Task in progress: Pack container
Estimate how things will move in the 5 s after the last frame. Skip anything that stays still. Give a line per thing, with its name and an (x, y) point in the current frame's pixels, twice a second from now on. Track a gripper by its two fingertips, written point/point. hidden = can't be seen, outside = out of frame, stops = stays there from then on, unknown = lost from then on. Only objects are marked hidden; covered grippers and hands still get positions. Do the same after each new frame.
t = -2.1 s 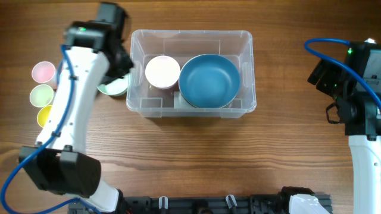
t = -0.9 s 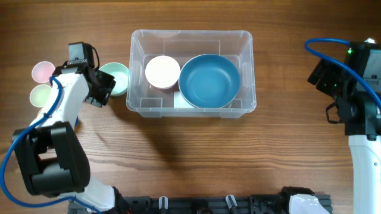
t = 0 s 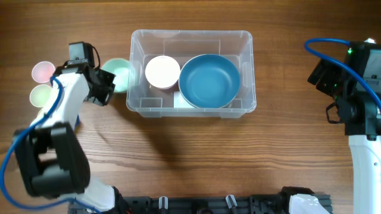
mint green bowl: (117, 75) (134, 58) (153, 48) (168, 64) (162, 70) stops
robot's left gripper: (112, 91)/(112, 91) (94, 64)/(94, 64) (145, 60)/(145, 60) (151, 71)/(152, 71) (145, 72)/(152, 69) (148, 70)/(153, 68) (149, 77)/(154, 75) (147, 68)/(151, 66) (78, 84)/(92, 58) (74, 102)/(76, 79) (83, 104)/(84, 86)

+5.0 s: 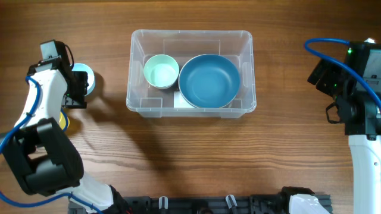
light blue bowl: (77, 80) (77, 80) (79, 80) (87, 78) (92, 65) (106, 39) (155, 30) (169, 46) (169, 59) (165, 66) (161, 70)
robot's left gripper: (83, 104)/(84, 86) (85, 103)/(86, 87) (87, 100)/(87, 94) (88, 98)/(88, 97) (91, 84)/(91, 84) (97, 53)/(97, 53) (141, 42)/(142, 41) (153, 54)/(155, 54) (150, 62)/(153, 61) (140, 65)/(161, 59) (88, 97)/(116, 78)

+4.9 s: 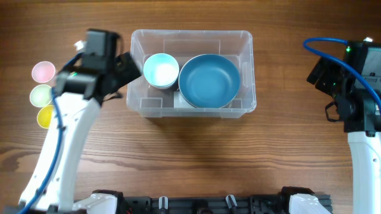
robot's left gripper: (101, 85)/(130, 69) (54, 117)/(81, 93) (47, 124)/(72, 103) (58, 117)/(75, 105) (63, 116)/(75, 109) (62, 117)/(71, 110) (65, 114)/(68, 113) (67, 113)/(67, 113) (87, 69)/(88, 69) (142, 66)/(142, 66) (157, 83)/(157, 83)

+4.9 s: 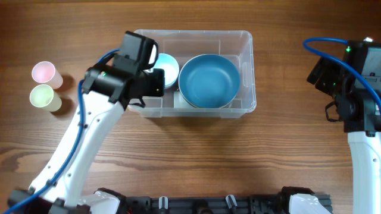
robot's left gripper: (155, 82)/(155, 82) (159, 90)/(160, 90) (157, 91)/(163, 91) (129, 74)/(138, 72) (34, 93)/(51, 81) (35, 91)/(50, 81) (53, 97)/(66, 91) (60, 96)/(61, 95) (61, 96)/(61, 96) (78, 64)/(78, 64) (155, 61)/(155, 61)

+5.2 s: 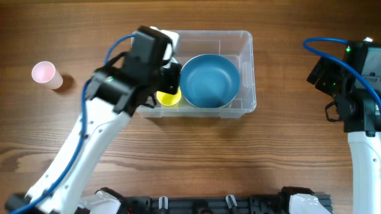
robot's left gripper: (171, 71)/(171, 71) (178, 89)/(178, 89) (171, 87)/(185, 91) (115, 67)/(131, 66) (48, 58)/(69, 51) (45, 72)/(64, 65) (54, 76)/(66, 71) (58, 75)/(62, 73) (58, 73)/(58, 73) (64, 44)/(64, 44) (153, 55)/(154, 55)

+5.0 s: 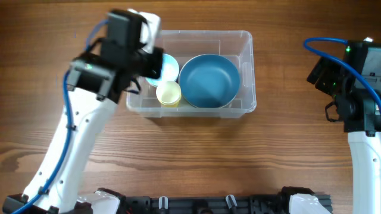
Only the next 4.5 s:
robot's left gripper: (153, 55)/(154, 55) (172, 79)/(173, 79) (178, 86)/(178, 86) (164, 80)/(185, 85) (88, 61)/(118, 51) (74, 64)/(103, 51) stops
robot's right gripper: (322, 67)/(358, 85) (322, 67)/(358, 85) (322, 67)/(358, 85) (322, 67)/(358, 85) (322, 67)/(358, 85) (322, 67)/(358, 85) (322, 67)/(358, 85) (333, 65)/(371, 86) (340, 90)/(374, 102) (291, 101)/(326, 103)

